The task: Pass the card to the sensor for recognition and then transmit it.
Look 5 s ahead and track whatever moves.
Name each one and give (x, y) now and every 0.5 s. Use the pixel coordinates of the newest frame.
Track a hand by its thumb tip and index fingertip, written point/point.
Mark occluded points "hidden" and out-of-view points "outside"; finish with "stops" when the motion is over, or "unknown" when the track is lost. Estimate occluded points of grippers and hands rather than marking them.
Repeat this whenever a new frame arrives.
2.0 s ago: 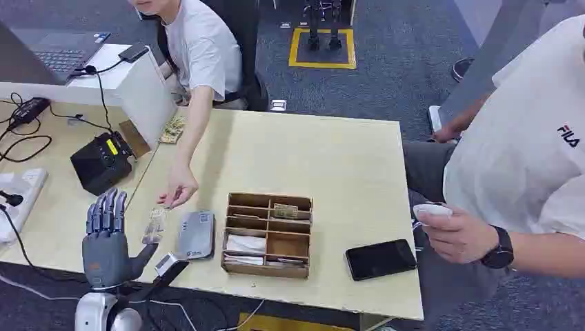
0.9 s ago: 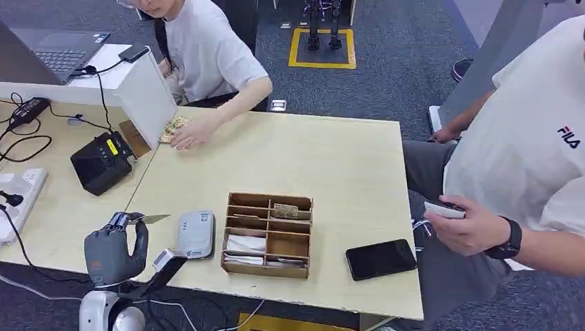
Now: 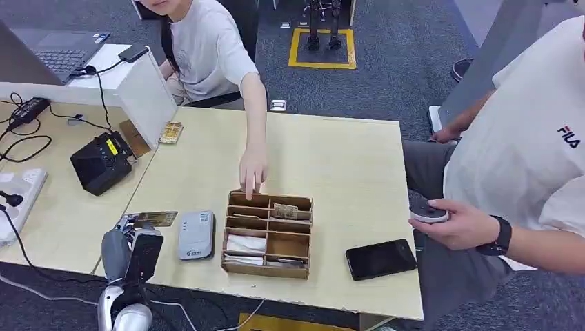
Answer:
gold patterned card: (154, 219) (169, 227) (181, 233) (183, 234) (184, 236) (189, 235) (186, 227) (170, 209) (153, 191) (138, 177) (165, 167)
gold patterned card: hidden hidden (230, 155) (240, 176) (250, 197) (248, 202) (248, 208) (251, 224) (253, 239) (255, 249) (255, 249)
wooden compartment organizer: (268, 235) (267, 215) (266, 182) (266, 182) (266, 182) (266, 182) (267, 188) (271, 202) (275, 216) (277, 225) (277, 225)
grey card reader: (196, 235) (196, 235) (196, 235) (196, 235) (196, 235) (199, 233) (203, 231) stops
white VR controller: (430, 211) (425, 217) (419, 222) (418, 223) (417, 225) (425, 219) (429, 211) (420, 204) (411, 197) (408, 196) (447, 185)
robot hand: (136, 226)/(136, 216) (153, 230)/(151, 222) (165, 235)/(165, 227) (167, 237)/(166, 230) (169, 240)/(168, 232) (174, 241)/(172, 233) (172, 234)/(169, 226) (156, 216)/(154, 208) (140, 197)/(138, 189) (128, 183)/(126, 176) (143, 192)/(121, 172)
woman's right hand (image side): (243, 187)/(249, 198) (246, 170)/(252, 181) (232, 147)/(238, 154) (239, 168)/(240, 177) (246, 189)/(243, 200) (240, 169)/(244, 176) (222, 149)/(236, 156) (193, 153)/(210, 168) (165, 157)/(184, 179) (152, 165)/(160, 176) (174, 162)/(179, 167)
man's right hand (image side, with watch): (429, 202)/(409, 221) (421, 204)/(402, 222) (412, 209)/(397, 227) (412, 211)/(396, 228) (411, 212)/(395, 229) (423, 209)/(403, 223) (431, 202)/(407, 212) (422, 193)/(397, 202) (413, 184)/(388, 192) (410, 179)/(384, 187) (458, 173)/(423, 177)

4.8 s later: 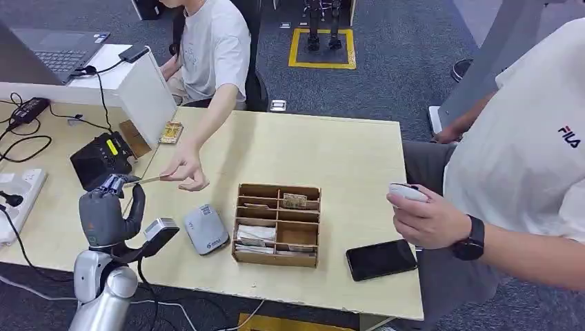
gold patterned card: (145, 180) (195, 146) (186, 141) (176, 135) (171, 132) stops
white VR controller: (411, 199) (501, 163) (508, 151) (515, 139) (526, 124) (521, 130) hidden hidden hidden hidden hidden
robot hand: (138, 186)/(136, 177) (150, 201)/(99, 163) (163, 225)/(142, 185) (175, 248)/(185, 208) (182, 262)/(214, 222) (183, 257)/(218, 212) (172, 260)/(212, 215) (168, 264)/(213, 227) (186, 269)/(229, 239) (199, 272)/(240, 241) (208, 273)/(249, 243)
woman's right hand (image side): (163, 175)/(167, 179) (190, 143)/(196, 149) (180, 138)/(182, 146) (170, 133)/(169, 142) (166, 85)/(164, 95) (145, 31)/(130, 37) (140, 34)/(128, 36) (137, 35)/(128, 40) (140, 33)/(125, 38) (178, 20)/(168, 19) (203, 11)/(197, 7)
woman's left hand (image side): outside (155, 53)/(152, 56) (144, 45)/(138, 46) (134, 38)/(124, 35) (129, 31)/(118, 26) (136, 26)/(124, 25) (132, 28)/(122, 25) (129, 20)/(119, 20) (128, 17)/(115, 13) (131, 27)/(118, 25) (133, 34)/(121, 34)
man's right hand (image side, with watch): (416, 186)/(388, 196) (521, 154)/(476, 149) (521, 140)/(485, 139) (522, 125)/(493, 129) (530, 109)/(508, 115) (524, 114)/(504, 124) (523, 121)/(503, 131) (519, 119)/(499, 130) (515, 117)/(494, 127) (505, 112)/(485, 122) (499, 109)/(479, 119)

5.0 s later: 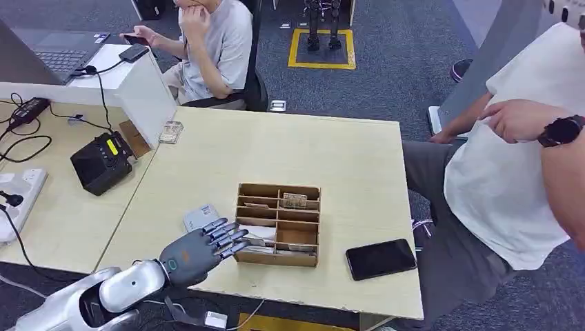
gold patterned card: (255, 249) (255, 249) (255, 249) (255, 249) (254, 250) (246, 254) (241, 255) (218, 250) (193, 233) (173, 209) (154, 183)
wooden compartment organizer: (277, 225) (277, 225) (277, 225) (277, 225) (276, 226) (272, 230) (271, 232) (267, 240) stops
white VR controller: hidden (482, 127) (482, 125) (483, 122) hidden hidden hidden hidden (528, 101) (506, 123) (477, 151)
dark smartphone: (137, 40) (142, 42) (144, 43) (144, 43) (145, 41) (147, 40) (147, 41) (145, 40) (139, 39) (132, 39) (124, 39)
robot hand: (208, 273)/(249, 243) (220, 271)/(258, 236) (225, 271)/(262, 234) (225, 271)/(262, 233) (227, 267)/(261, 231) (231, 259)/(248, 240) (232, 256)/(242, 244) (214, 249)/(225, 237) (188, 221)/(197, 215) (165, 198)/(172, 191) (142, 178)/(149, 168)
woman's right hand (image side): (203, 11)/(197, 7) (206, 10)/(199, 4) (205, 9)/(199, 3) (202, 9)/(197, 3) (200, 10)/(194, 4) (207, 9)/(200, 1) (183, 16)/(175, 16) (153, 26)/(146, 30) (164, 38)/(156, 30) (175, 72)/(172, 75) (182, 112)/(187, 132)
man's right hand (image side, with watch): (499, 109)/(479, 119) (489, 112)/(468, 123) (485, 110)/(465, 122) (487, 107)/(467, 119) (491, 109)/(474, 121) (494, 111)/(477, 121) (506, 104)/(489, 115) (537, 87)/(519, 98) (534, 83)/(515, 93) (509, 107)/(488, 121) (482, 138)/(459, 156)

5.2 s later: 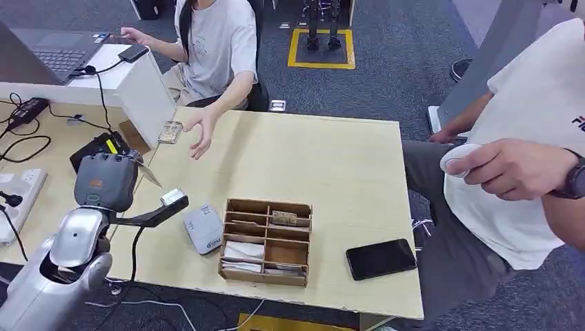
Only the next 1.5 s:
white VR controller: (466, 163) (468, 162) (471, 160) (478, 174)
woman's right hand (image side): (186, 128)/(193, 155) (140, 160)/(165, 180) (138, 178)/(151, 195) (146, 169)/(155, 187)
woman's left hand (image side): (126, 34)/(119, 36) (121, 39)/(116, 41) (116, 43)/(109, 43) (114, 43)/(108, 43)
man's right hand (image side, with watch): (471, 150)/(447, 170) (473, 148)/(449, 169) (478, 146)/(452, 165) (484, 159)/(455, 176)

